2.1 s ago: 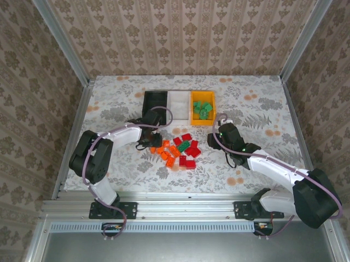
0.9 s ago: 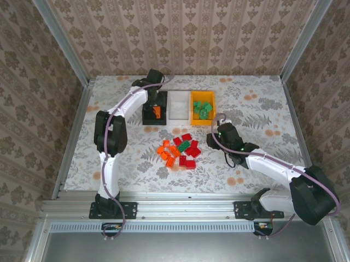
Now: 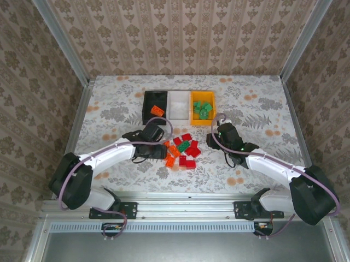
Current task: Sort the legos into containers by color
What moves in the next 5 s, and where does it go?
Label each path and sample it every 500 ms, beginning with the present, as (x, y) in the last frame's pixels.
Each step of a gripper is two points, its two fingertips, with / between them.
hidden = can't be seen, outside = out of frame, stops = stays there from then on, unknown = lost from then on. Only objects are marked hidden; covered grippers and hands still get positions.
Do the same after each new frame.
small orange brick: hidden hidden (157, 150) hidden (159, 110) (162, 113) stops
robot's left gripper: (149, 152)/(163, 153) (152, 148)/(164, 148) (154, 148)/(161, 148) (152, 141)/(158, 141) (156, 102)/(161, 101) (155, 103)/(168, 102) (154, 149)/(167, 151) (154, 156)/(166, 159) (153, 153)/(164, 155) (154, 150)/(166, 153) (157, 151)/(168, 153)

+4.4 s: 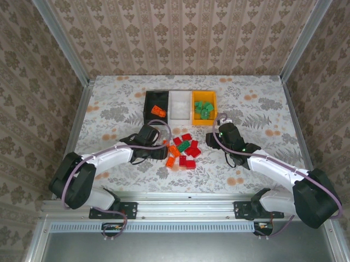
rectangular orange brick: (170, 162) (170, 162) (170, 162) (170, 162) (170, 162) (170, 162) hidden hidden hidden hidden (164, 109)
robot's left gripper: (152, 151)/(164, 153) (157, 151)/(168, 153) (158, 150)/(166, 152) (160, 131)/(166, 133) (154, 99)/(159, 98) (154, 102)/(165, 101) (161, 147)/(177, 150) (164, 159)/(177, 163) (167, 159)/(172, 161) (158, 105)/(164, 105) (155, 103)/(167, 103)

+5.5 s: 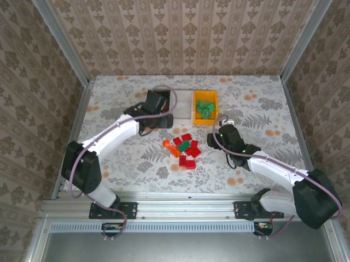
small orange brick: (166, 144) (166, 144) (165, 140) (164, 137) hidden (160, 109) hidden (160, 112) stops
robot's left gripper: (155, 120)/(168, 121) (159, 142)/(171, 142) (161, 142)/(168, 141) (161, 138)/(166, 138) (151, 97)/(156, 96) (151, 103)/(163, 102) (164, 144)/(179, 142) (168, 152)/(180, 150) (167, 156)/(177, 154) (156, 155)/(167, 153) (163, 148)/(175, 151)
robot's right gripper: (211, 136)/(224, 135) (210, 136)/(223, 136) (210, 136)/(223, 136) (210, 136)/(222, 136) (196, 141)/(208, 140) (195, 141)/(207, 139) (206, 135)/(221, 135) (212, 134)/(227, 135) stops

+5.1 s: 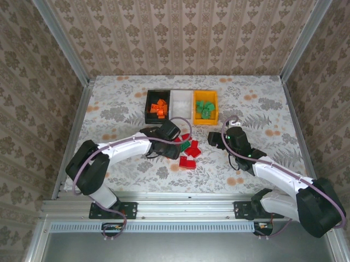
small orange brick: (160, 112) (160, 112) (160, 112) (158, 113) (156, 114) (152, 115) stops
robot's left gripper: (164, 149)/(175, 153) (164, 154)/(174, 159) (166, 153)/(172, 156) (160, 136)/(166, 139) (156, 109)/(163, 110) (149, 100)/(164, 100) (134, 107)/(148, 98) (137, 109)/(149, 98) (138, 109)/(151, 99) (141, 113)/(151, 100) (140, 112)/(149, 99)
robot's right gripper: (212, 134)/(227, 135) (212, 134)/(227, 135) (212, 134)/(226, 136) (211, 135)/(226, 137) (211, 137)/(226, 138) (204, 143)/(218, 143) (186, 162)/(201, 158) (188, 165)/(199, 163) (193, 163)/(200, 162) (185, 119)/(193, 118) (178, 106)/(188, 104)

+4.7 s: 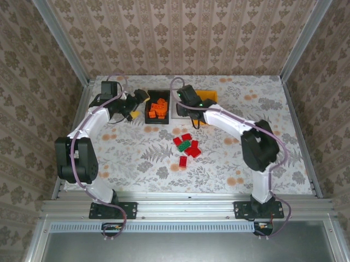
red brick: (183, 162) (183, 162) (183, 162) hidden hidden hidden hidden hidden (181, 106) stops
robot's left gripper: (140, 112)/(149, 99) (140, 113)/(149, 99) (149, 115)/(159, 102) (148, 115)/(159, 102) (149, 115)/(159, 102) (149, 115)/(159, 103) (144, 115)/(154, 102) (145, 115)/(156, 102) (157, 117)/(168, 106) (158, 120)/(170, 108) (158, 120)/(170, 109)
robot's right gripper: (181, 108)/(188, 107) (177, 105)/(188, 102) (178, 153)/(192, 149) (178, 162)/(190, 160) (181, 161)/(186, 160) (178, 139)/(183, 138) (181, 103)/(186, 102) (180, 108)/(189, 106) (189, 155)/(202, 148) (191, 161)/(204, 152) (192, 155)/(202, 149)

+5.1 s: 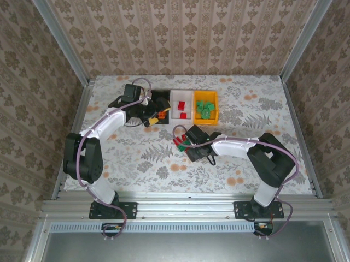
robot's left gripper: (158, 120)/(170, 109) (157, 119)/(169, 108) (144, 115)/(154, 102) (144, 115)/(154, 102) (151, 117)/(162, 105) (152, 118)/(163, 106) (152, 118)/(163, 106) (152, 118)/(163, 106) (152, 118)/(163, 106) (152, 118)/(163, 106) (148, 116)/(158, 104)
robot's right gripper: (192, 154)/(201, 149) (198, 148)/(206, 144) (175, 109)/(183, 107) (176, 108)/(187, 104) (185, 143)/(198, 138) (184, 149)/(194, 145) (184, 150)/(191, 147) (182, 152)/(190, 148) (184, 155)/(190, 151) (181, 131)/(186, 128) (179, 109)/(188, 105)

